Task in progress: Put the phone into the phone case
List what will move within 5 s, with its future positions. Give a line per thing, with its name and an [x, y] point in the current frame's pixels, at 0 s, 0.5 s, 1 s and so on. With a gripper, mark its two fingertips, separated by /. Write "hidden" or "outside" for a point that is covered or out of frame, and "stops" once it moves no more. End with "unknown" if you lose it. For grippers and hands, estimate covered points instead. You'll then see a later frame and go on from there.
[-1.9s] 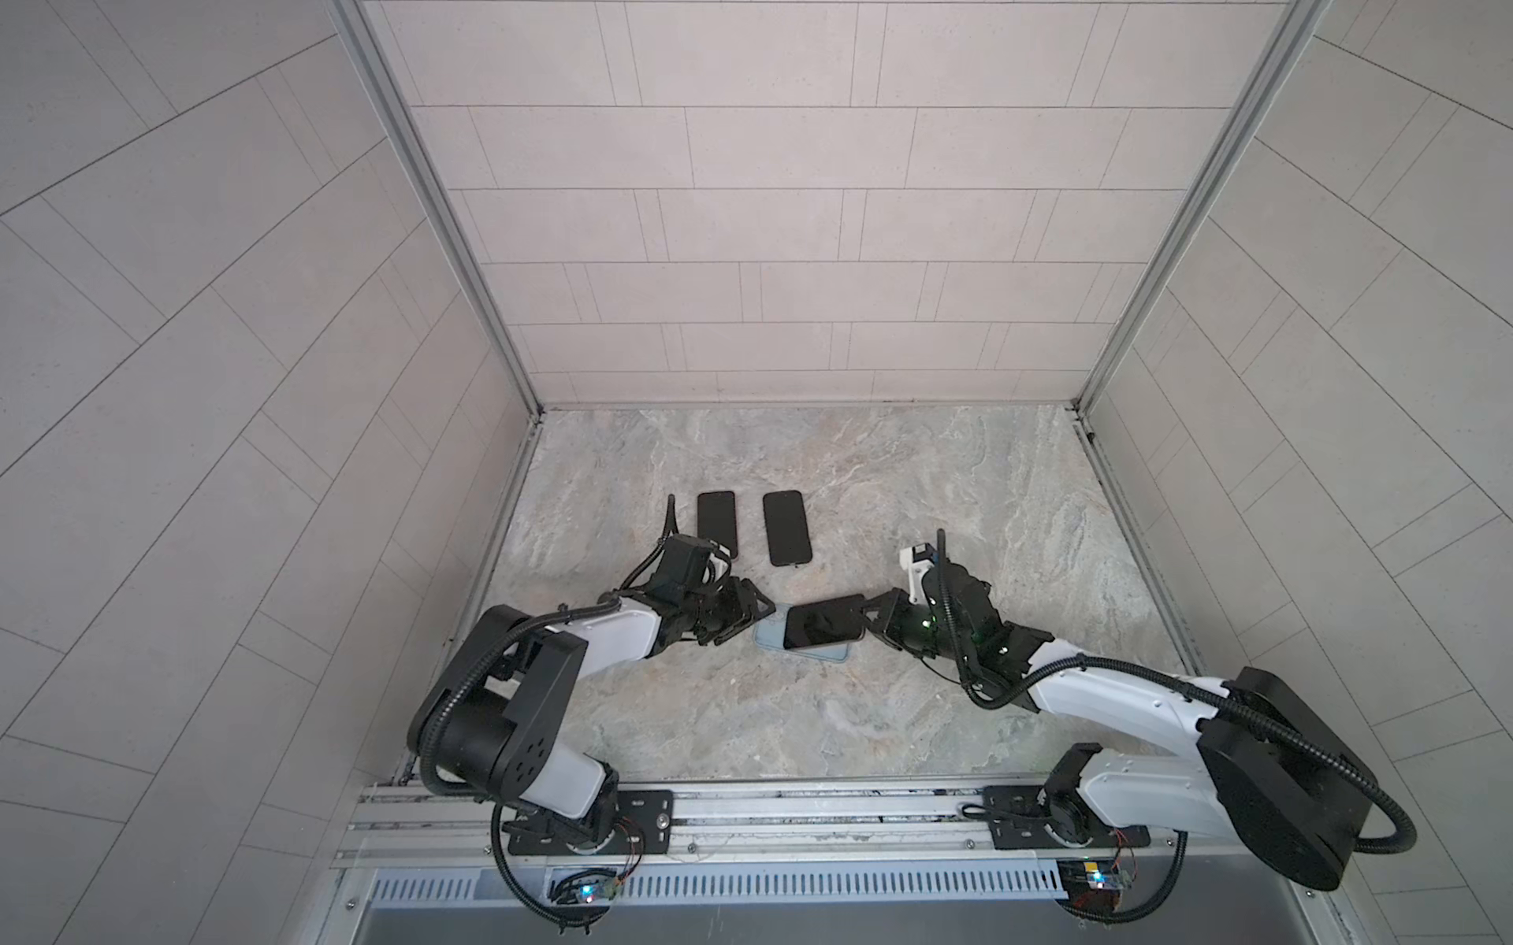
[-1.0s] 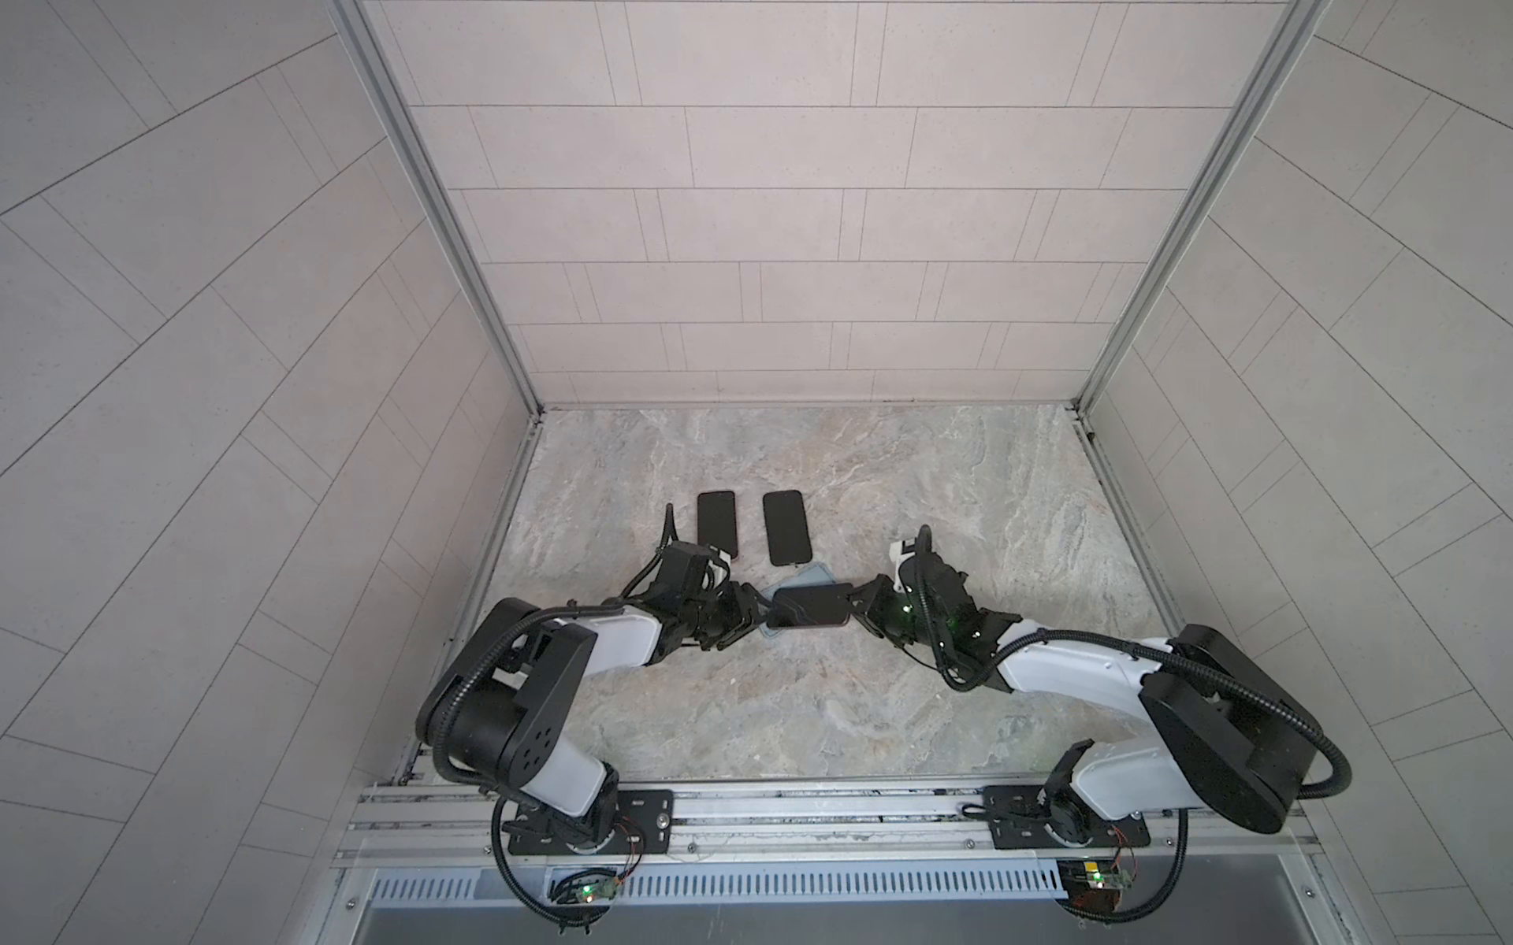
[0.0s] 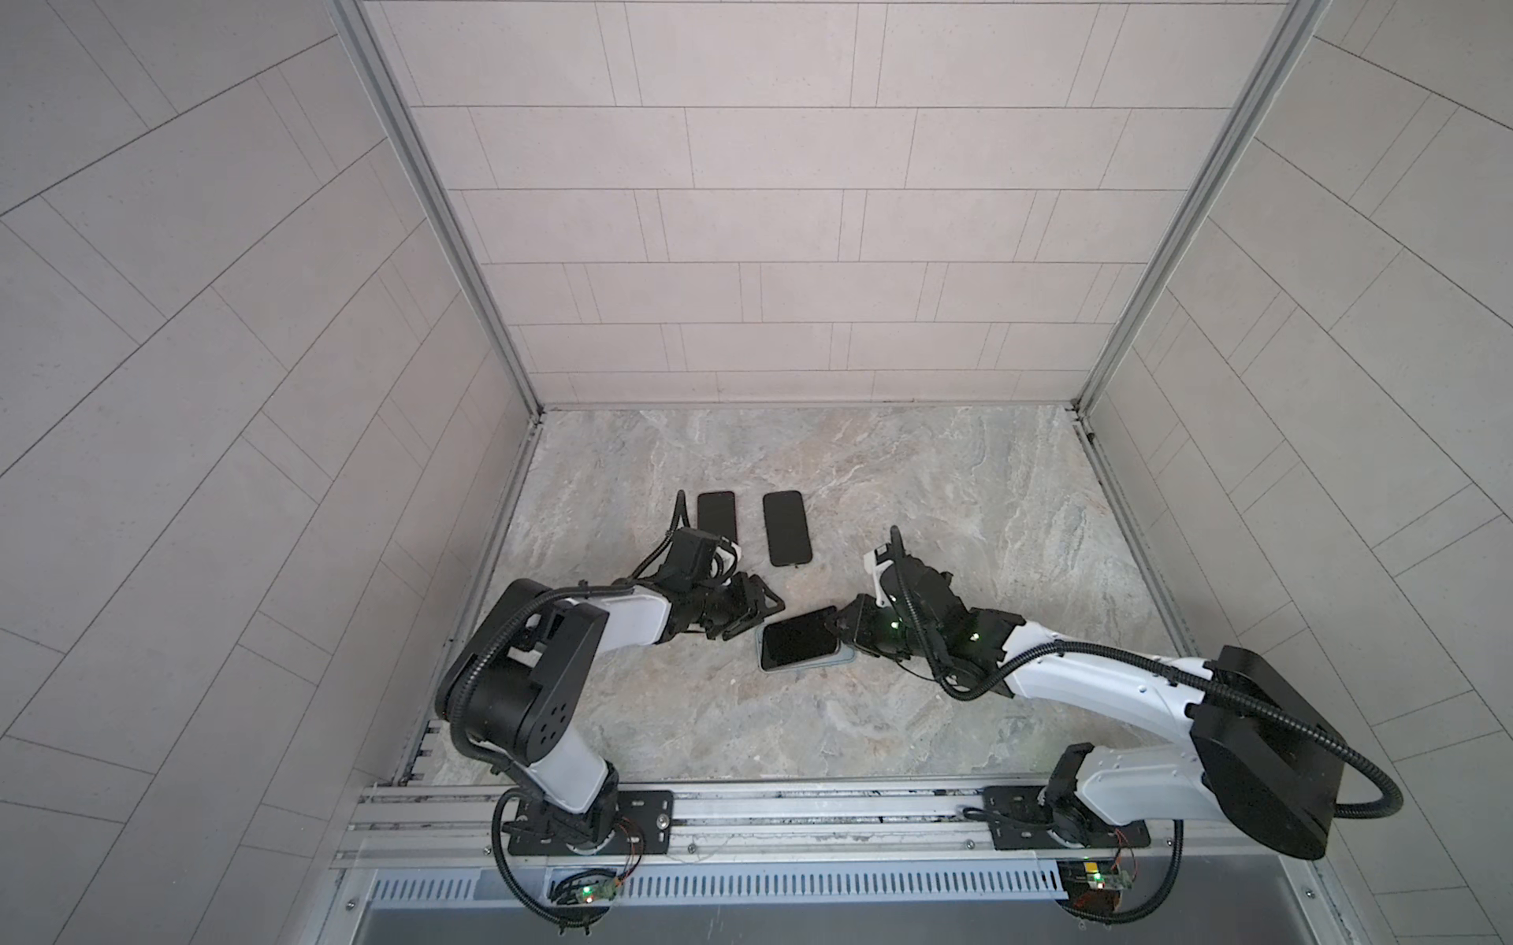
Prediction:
black smartphone: [804, 636] [806, 636] [801, 628] [805, 634] [816, 637] [818, 638] [818, 638] [818, 638] [832, 683] stops
light blue phone case: [809, 638] [809, 638] [809, 638] [807, 638] [816, 638] [818, 638] [818, 638] [818, 638] [832, 683] stops
left gripper: [783, 600]/[783, 607] [771, 612]/[771, 619] [773, 617]/[771, 624] [777, 617]/[775, 624] [778, 617]/[775, 624] [778, 619]/[775, 626] [778, 630]/[775, 637] [775, 633]/[773, 640] [790, 636]/[787, 643] [780, 640]/[778, 647] [792, 676]/[790, 683]
right gripper: [835, 619]/[837, 633] [842, 619]/[844, 633] [835, 607]/[839, 621] [827, 619]/[831, 629] [831, 610]/[834, 619] [857, 626]/[859, 636] [861, 631]/[863, 640] [851, 621]/[853, 631] [794, 643]/[797, 652] [860, 621]/[865, 631] [882, 699]/[884, 706]

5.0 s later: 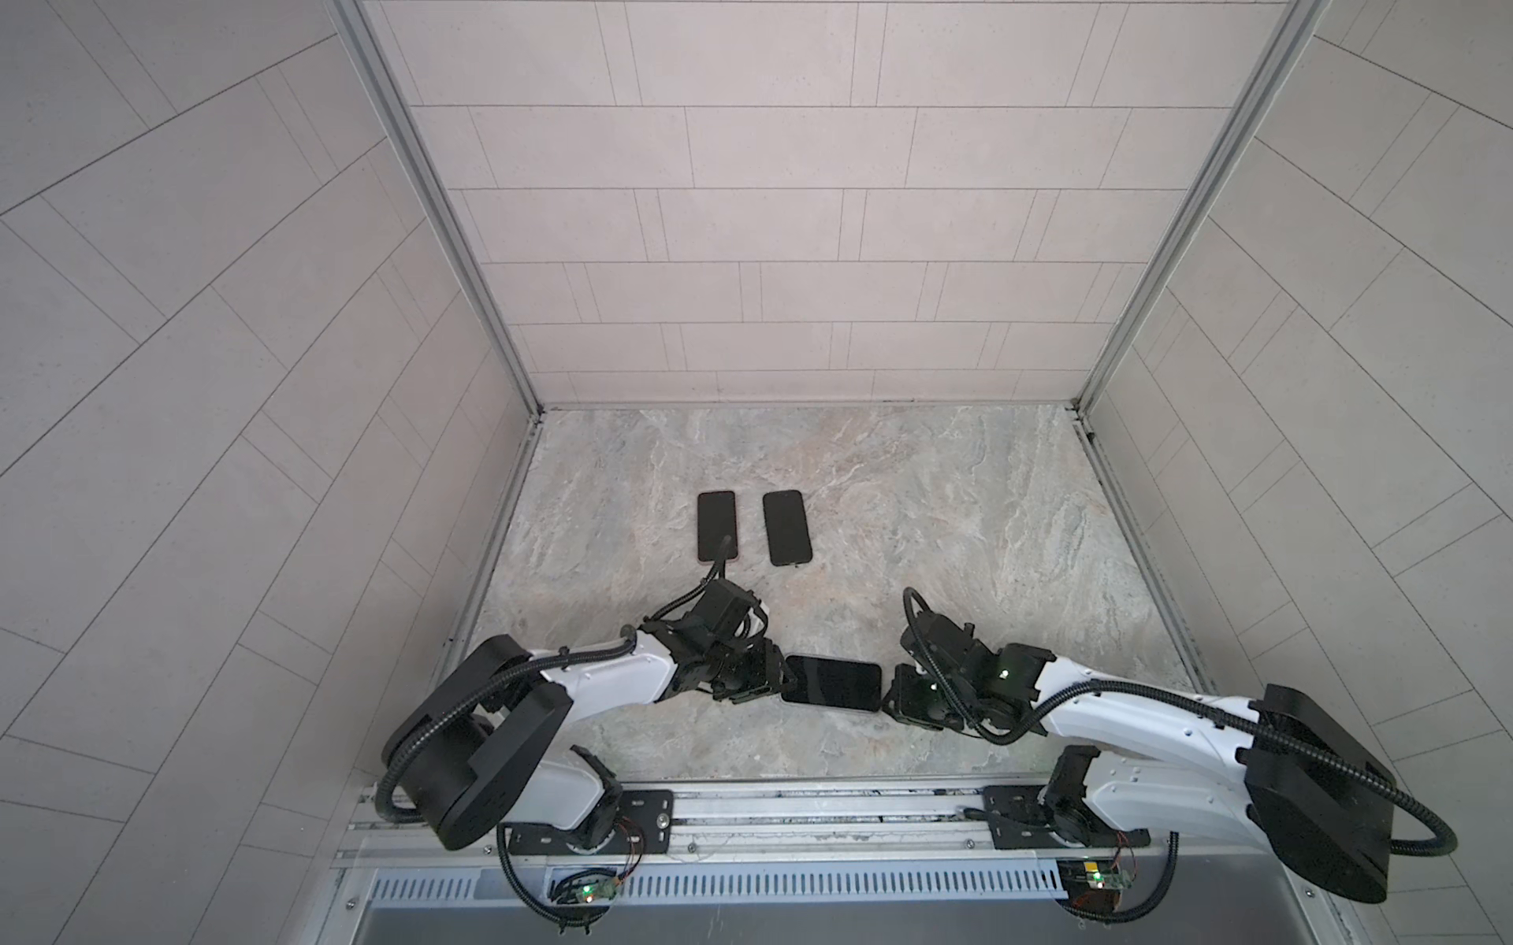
left gripper: [792, 676]/[790, 683] [793, 674]/[791, 681] [790, 669]/[787, 676] [790, 665]/[787, 672] [795, 669]/[793, 676] [795, 673]/[793, 680] [792, 674]/[789, 681] [778, 675]/[776, 682] [755, 653]/[750, 664] [732, 621]/[726, 642] [641, 568]/[676, 578]
right gripper: [882, 699]/[884, 706] [878, 695]/[880, 703] [872, 690]/[875, 699] [862, 690]/[865, 699] [860, 676]/[864, 685] [867, 660]/[872, 669] [869, 657]/[874, 667] [864, 659]/[869, 668] [853, 670]/[860, 680] [870, 628]/[877, 639] [937, 572]/[995, 575]

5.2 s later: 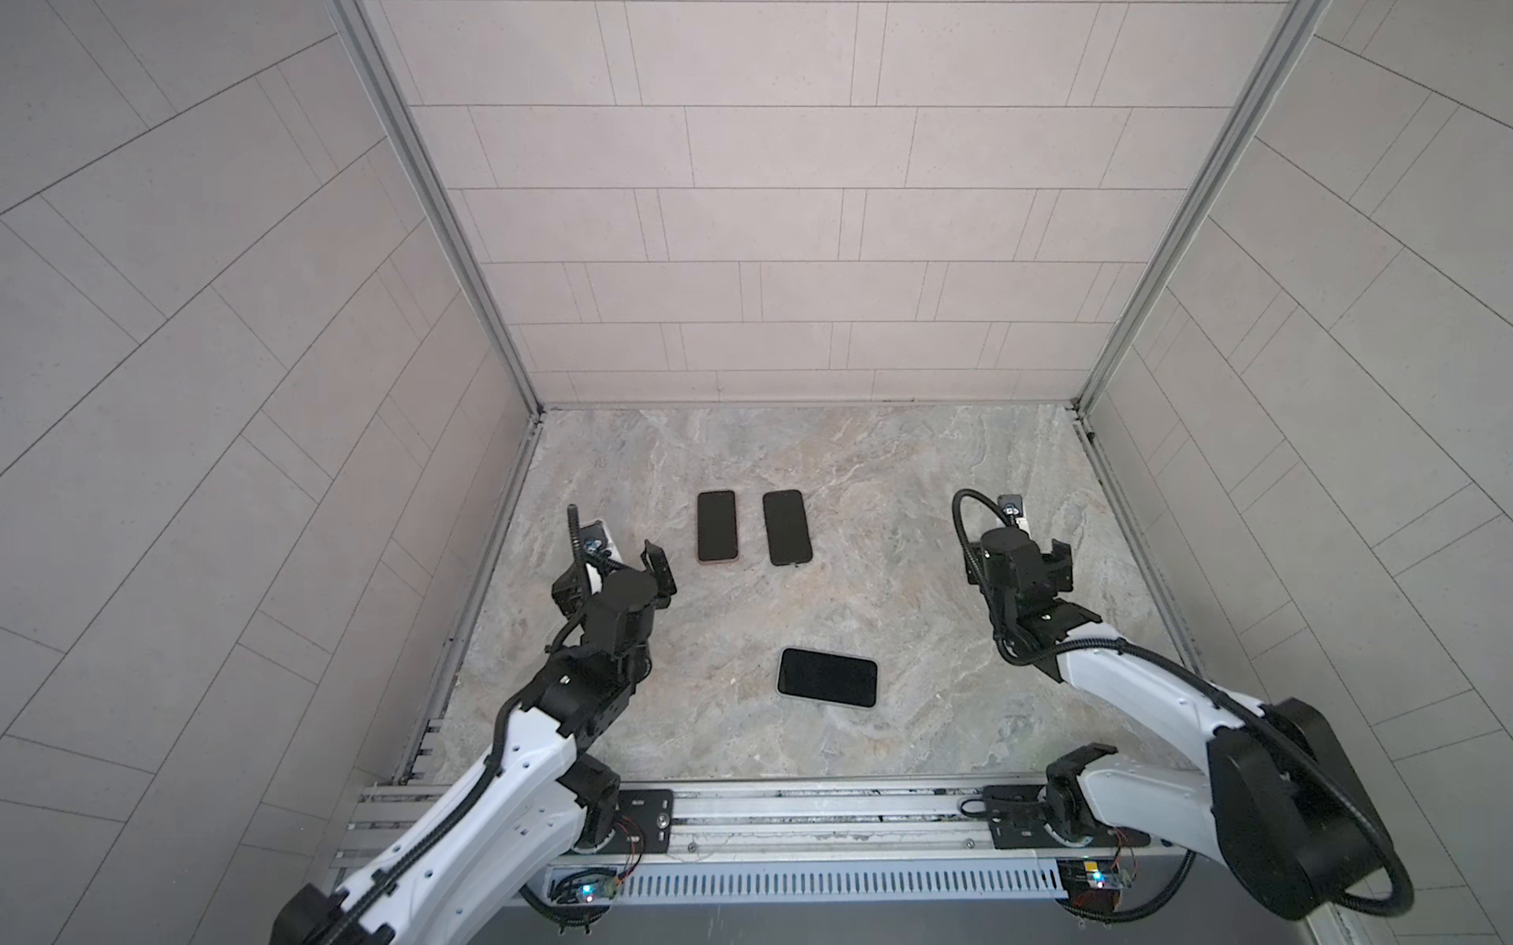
black smartphone: [827, 678] [827, 678] [827, 678] [827, 678] [826, 683] [822, 695] [820, 700] [837, 663] [857, 565] [859, 505] [860, 508]
light blue phone case: [827, 678] [827, 678] [827, 678] [827, 678] [826, 683] [822, 695] [820, 700] [837, 663] [857, 565] [859, 505] [860, 508]
left gripper: [591, 541]/[650, 543] [592, 546]/[657, 545] [604, 554]/[676, 554] [620, 560]/[691, 569] stops
right gripper: [974, 546]/[1062, 543] [917, 601]/[985, 614] [857, 664]/[889, 701] [848, 661]/[857, 705] [837, 663]/[836, 707] [830, 673]/[827, 721] [826, 680]/[821, 732] [845, 646]/[831, 692] [875, 554]/[841, 579] [893, 500]/[836, 510] [962, 517]/[883, 521]

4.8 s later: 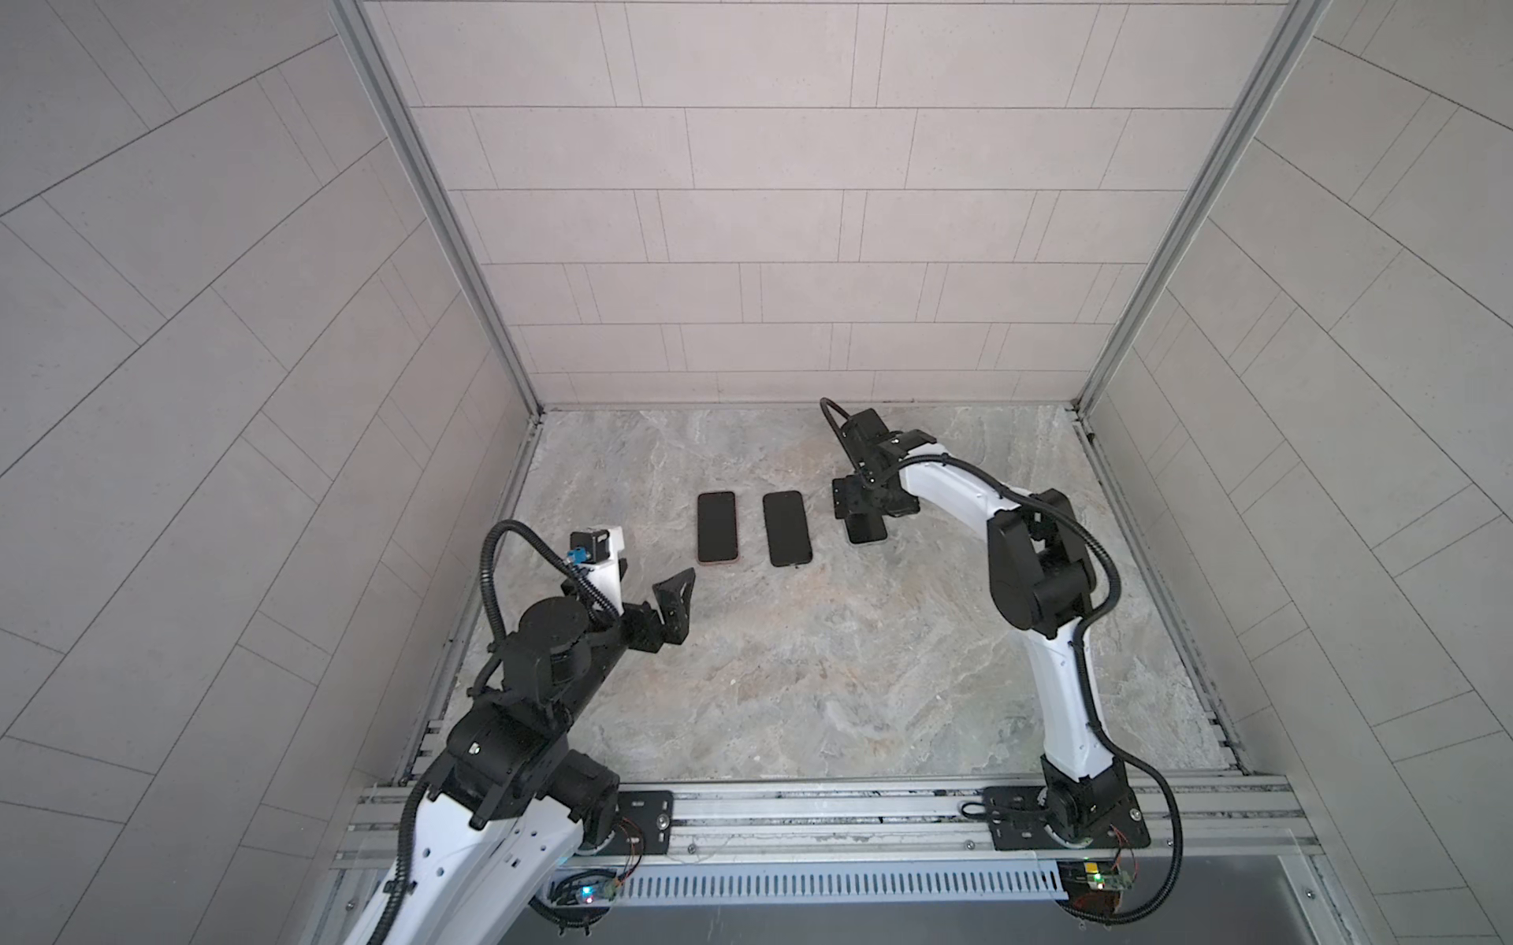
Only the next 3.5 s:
left gripper: [619, 560]/[693, 569] [601, 574]/[674, 574] [563, 548]/[634, 546] [576, 538]/[645, 538] stops
right gripper: [905, 506]/[839, 513] [1076, 541]/[972, 539] [1069, 560]/[979, 553] [1073, 553]/[980, 543] stops

